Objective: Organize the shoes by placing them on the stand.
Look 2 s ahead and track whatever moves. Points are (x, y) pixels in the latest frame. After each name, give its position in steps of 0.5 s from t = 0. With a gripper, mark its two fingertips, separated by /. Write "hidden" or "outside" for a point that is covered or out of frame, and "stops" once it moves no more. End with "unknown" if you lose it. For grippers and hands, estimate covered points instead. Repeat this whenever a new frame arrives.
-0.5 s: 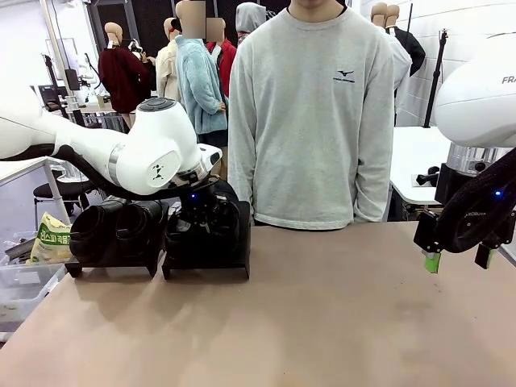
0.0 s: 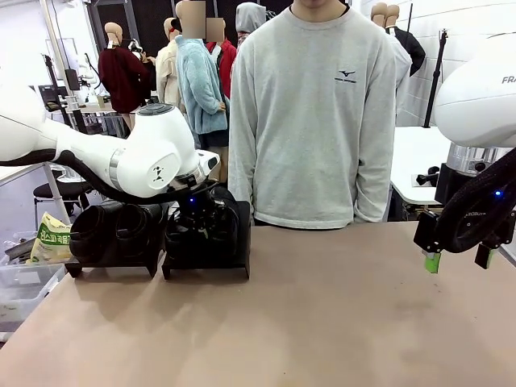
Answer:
robot's left gripper: (211, 236)/(209, 236) (217, 234)/(204, 237) (230, 218)/(200, 223) stops

